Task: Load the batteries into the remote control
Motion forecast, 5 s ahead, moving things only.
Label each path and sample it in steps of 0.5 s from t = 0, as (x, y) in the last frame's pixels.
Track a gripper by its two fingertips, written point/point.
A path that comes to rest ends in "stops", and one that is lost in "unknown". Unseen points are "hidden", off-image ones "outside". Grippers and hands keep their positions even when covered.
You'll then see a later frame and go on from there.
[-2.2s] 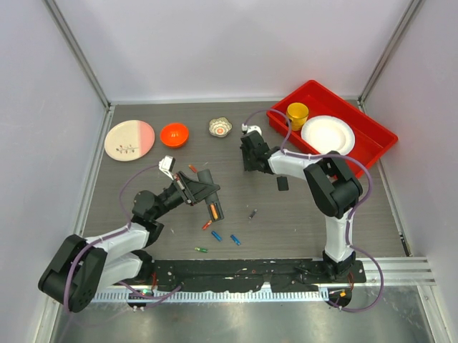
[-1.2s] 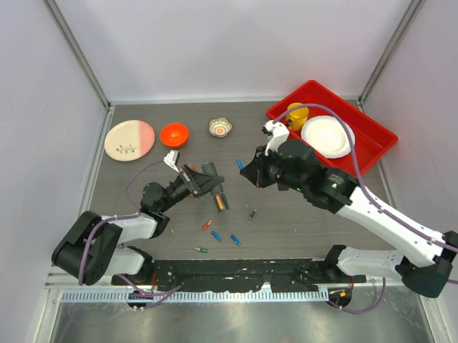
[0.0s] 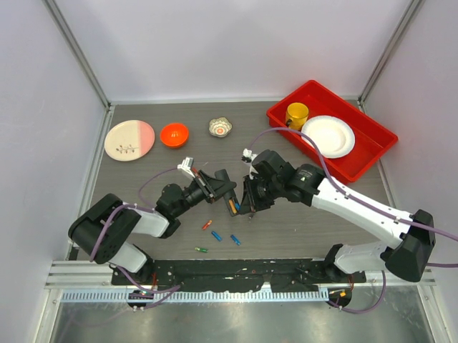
black remote control: (228, 192) (228, 192) (228, 192) (228, 193) (229, 194) (230, 194) (235, 193) stops
robot's left gripper: (235, 184)/(235, 183) (235, 184)/(235, 183) (235, 185)/(236, 184) (235, 185)/(235, 183) (236, 185)/(236, 184) (237, 185)/(237, 184) (243, 184)/(243, 183) (246, 184)/(246, 182) stops
robot's right gripper: (241, 212)/(242, 212) (240, 210)/(241, 210) (239, 209)/(240, 209) (238, 208)/(241, 208) (237, 207)/(245, 206) (233, 199)/(247, 197) (244, 208)/(258, 203) (243, 209)/(252, 202) (241, 209)/(248, 202) stops

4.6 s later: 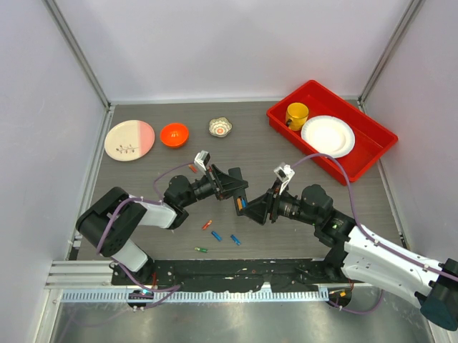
black remote control: (238, 191) (238, 191) (238, 190) (236, 189) (235, 190) (235, 191) (235, 193) (234, 193) (231, 197) (227, 203) (226, 205)
blue battery: (244, 204) (244, 204) (243, 202) (241, 202) (239, 203) (238, 204) (238, 209) (237, 208) (234, 211) (229, 217) (228, 218)
orange battery: (240, 204) (240, 204) (239, 203) (237, 203) (235, 204) (234, 206) (234, 209) (233, 208) (230, 211) (226, 217) (224, 218)
robot's left gripper: (247, 184)/(247, 182) (247, 184)/(247, 182) (247, 183)/(247, 182) (246, 182)/(246, 181) (245, 183)/(245, 182) (244, 184)/(244, 183) (246, 185)/(246, 184) (245, 185)/(245, 184) (239, 188)/(240, 187) (237, 196)/(237, 194) (235, 197)/(235, 196)
robot's right gripper: (241, 210)/(247, 203) (241, 210)/(246, 205) (241, 208)/(245, 204) (239, 207)/(242, 205) (237, 208)/(240, 207) (235, 209)/(238, 208) (234, 205)/(237, 205) (234, 198)/(242, 198) (271, 185)/(288, 189) (273, 184)/(290, 186) (277, 185)/(290, 186)

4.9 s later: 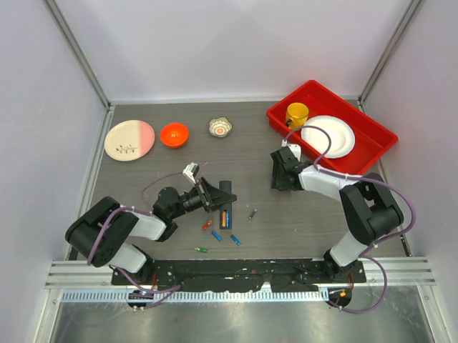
black remote control: (225, 205) (226, 205) (230, 197) (237, 189) (238, 189) (238, 190) (239, 191) (239, 192) stops
blue battery: (228, 219) (228, 218) (234, 209) (244, 201) hidden hidden hidden hidden hidden hidden hidden
orange battery: (224, 219) (225, 218) (230, 209) (240, 202) (241, 201) hidden hidden hidden hidden hidden hidden
black battery cover: hidden hidden hidden (253, 205) (248, 204) (246, 205) (244, 205) (244, 206) stops
robot's left gripper: (235, 197)/(235, 196) (235, 198)/(236, 196) (237, 189)/(238, 188) (243, 180)/(244, 179) (244, 179)/(244, 178) (245, 181)/(246, 179) (247, 182)/(247, 181) (246, 183)/(247, 181) (247, 186)/(248, 184) stops
robot's right gripper: (277, 185)/(290, 186) (278, 184)/(287, 185) (267, 181)/(277, 180) (254, 205)/(264, 202) (246, 207)/(256, 204) (244, 206)/(254, 202) (243, 207)/(253, 203) (243, 208)/(253, 204) (242, 210)/(252, 206) stops

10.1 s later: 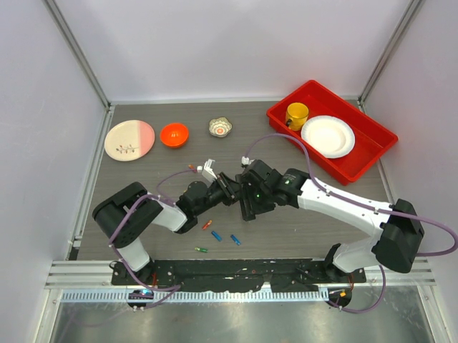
black battery cover: (248, 212) (249, 211) (250, 211) (251, 212) (251, 212) (251, 210) (251, 206) (251, 204) (250, 202) (251, 202) (254, 209)
robot's right gripper: (245, 213)/(255, 211) (246, 213)/(256, 210) (247, 213)/(257, 211) (248, 215)/(257, 212) (246, 215)/(258, 212) (245, 213)/(258, 210) (246, 210)/(258, 207) (247, 207)/(258, 204) (245, 206)/(256, 203) (245, 205)/(256, 202) (250, 202)/(259, 200)

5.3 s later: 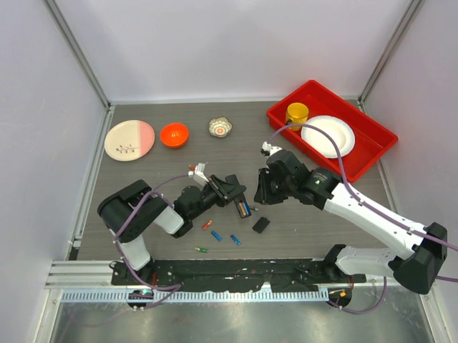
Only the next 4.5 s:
black remote control: (238, 197) (228, 190) (220, 191) (215, 195) (213, 196) (214, 198) (214, 198) (219, 197) (226, 197) (231, 197)
blue battery: (246, 209) (237, 202) (230, 204) (224, 208) (223, 209) (223, 210) (223, 211) (227, 210) (235, 209) hidden
orange battery: (243, 209) (233, 204) (226, 205) (220, 209) (219, 210) (219, 212) (219, 212) (224, 211) (231, 210) hidden
black battery cover: (261, 225) (261, 225) (261, 226) (260, 228) (262, 227) (264, 227) (264, 227) (260, 217) (255, 215) (248, 218)
robot's left gripper: (244, 188)/(245, 187) (234, 178)/(235, 177) (225, 180)/(226, 179) (220, 185)/(221, 184) (218, 186)/(219, 185) (219, 188)/(220, 187) (219, 188)/(220, 188) (223, 188)/(224, 187) (231, 190)/(232, 188) (237, 189)/(238, 188)
robot's right gripper: (256, 199)/(258, 199) (265, 213)/(275, 212) (253, 223)/(273, 224) (252, 224)/(270, 226) (258, 225)/(269, 224) (256, 226)/(272, 224) (259, 226)/(270, 227) (262, 223)/(272, 223) (249, 214)/(259, 210) (241, 218)/(250, 213)

